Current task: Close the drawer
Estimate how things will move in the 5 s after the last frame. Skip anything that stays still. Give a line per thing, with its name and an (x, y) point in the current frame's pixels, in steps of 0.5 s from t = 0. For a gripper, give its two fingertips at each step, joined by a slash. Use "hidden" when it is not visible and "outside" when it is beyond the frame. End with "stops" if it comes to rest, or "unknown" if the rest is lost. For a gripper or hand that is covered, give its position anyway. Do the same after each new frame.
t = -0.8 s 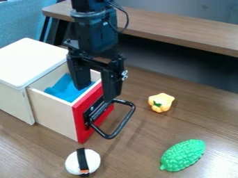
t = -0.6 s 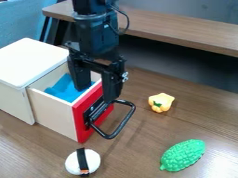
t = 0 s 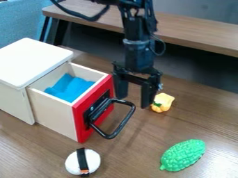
red-fronted wooden drawer: (67, 99) (67, 99) (67, 99) (64, 98) (50, 93) (41, 89) (33, 86) (28, 85) (27, 84) (29, 85) (30, 85)
black robot gripper: (122, 98)/(145, 107) (126, 110)/(149, 121) (118, 113)/(141, 125) (107, 109)/(130, 121) (86, 107)/(109, 120) (71, 107)/(94, 119) (57, 107)/(79, 119) (50, 107)/(72, 119) (48, 107)/(70, 120) (59, 108)/(80, 124) (78, 108)/(99, 124)

